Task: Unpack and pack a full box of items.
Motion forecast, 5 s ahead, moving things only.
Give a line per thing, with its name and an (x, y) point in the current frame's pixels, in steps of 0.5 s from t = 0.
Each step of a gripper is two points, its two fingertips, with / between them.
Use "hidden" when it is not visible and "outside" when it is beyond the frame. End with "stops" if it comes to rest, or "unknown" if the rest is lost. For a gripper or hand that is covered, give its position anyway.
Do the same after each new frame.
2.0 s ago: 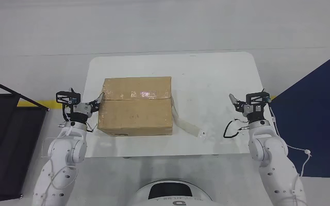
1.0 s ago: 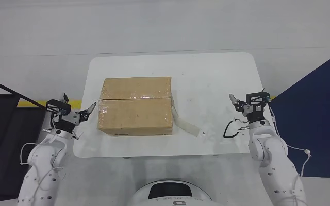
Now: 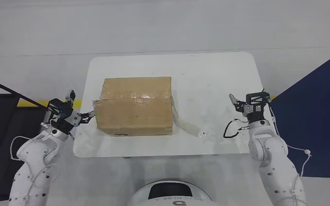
cardboard box: (135, 107) (134, 113) (134, 116) (134, 116) (134, 115) (135, 109) (135, 108) (135, 108) (135, 108) (137, 108) (140, 108)
robot's left gripper: (70, 90)/(101, 109) (77, 101)/(101, 127) (77, 95)/(100, 119) (79, 82)/(104, 101) (72, 70)/(101, 88) (77, 53)/(105, 70) (80, 59)/(105, 75) (63, 83)/(86, 106) (109, 83)/(123, 114) (134, 82)/(147, 110) (126, 76)/(142, 104)

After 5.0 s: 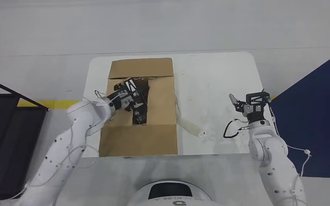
cardboard box: (140, 108) (144, 107) (147, 107) (150, 107) (150, 107) (150, 107) (149, 107) (141, 106) (143, 105) (149, 104) (150, 104)
blue spray can: (127, 113) hidden hidden hidden hidden (130, 114) (130, 114) (126, 113) (128, 112) (133, 111) (134, 111)
metal rod with black band: hidden hidden hidden (152, 110) (152, 110) (152, 110) (152, 110) (148, 108) (152, 107) (157, 106) (158, 106)
robot's left gripper: (126, 76)/(142, 104) (139, 74)/(154, 102) (156, 66)/(172, 98) (168, 63)/(183, 93) (89, 50)/(124, 76) (77, 84)/(106, 100) (81, 88)/(108, 102) (83, 88)/(109, 101) (83, 87)/(109, 101) (89, 83)/(115, 97) (90, 84)/(116, 98)
robot's right gripper: (228, 94)/(261, 89) (228, 94)/(262, 89) (228, 94)/(262, 89) (228, 94)/(261, 89) (228, 94)/(261, 89) (221, 91)/(255, 84) (206, 92)/(237, 78) (182, 90)/(209, 71) (199, 86)/(234, 71) (171, 98)/(195, 72) (149, 103)/(164, 73)

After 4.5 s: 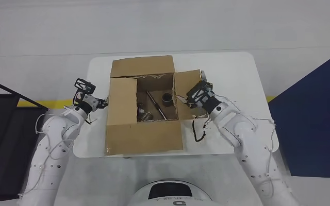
robot's left gripper: (89, 83)/(115, 97) (90, 84)/(116, 98) (92, 87)/(117, 100) (88, 86)/(116, 98) (31, 102)/(63, 100) (26, 108)/(57, 104) stops
robot's right gripper: (174, 97)/(200, 72) (149, 102)/(164, 72) (145, 109)/(153, 80) (129, 100)/(143, 69) (101, 114)/(105, 85) (104, 116)/(106, 89) (143, 108)/(149, 83) (146, 113)/(156, 84) (155, 114)/(166, 89) (160, 112)/(172, 88) (164, 109)/(171, 93)

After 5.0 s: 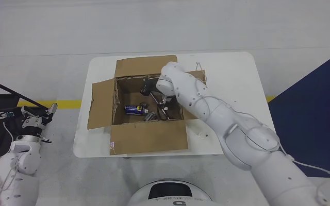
dark hollow cylinder: hidden hidden hidden (205, 88) (229, 98) (230, 109) (226, 112) (223, 115) hidden hidden hidden
robot's right gripper: (164, 108)/(171, 94) (156, 99)/(160, 91) (153, 88)/(159, 79) (203, 89)/(215, 84) (228, 97)/(238, 96) (229, 106)/(238, 106) (224, 112)/(232, 113) (217, 109)/(238, 111) (211, 101)/(238, 91) (159, 94)/(173, 79) (143, 97)/(164, 73)

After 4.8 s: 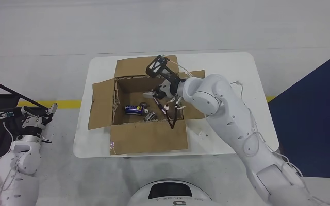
robot's right gripper: (143, 96)/(163, 73) (143, 97)/(164, 73) (144, 107)/(159, 94) (153, 108)/(162, 103) (154, 104)/(161, 100) (158, 106)/(161, 104) (156, 99)/(156, 99) (159, 95)/(160, 94) (156, 100)/(162, 97) (154, 103)/(160, 99) (159, 101)/(159, 100)

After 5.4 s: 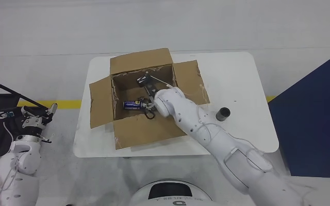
metal rod with black band: hidden (155, 101) (155, 101) hidden hidden hidden hidden hidden hidden (152, 99) (148, 98)

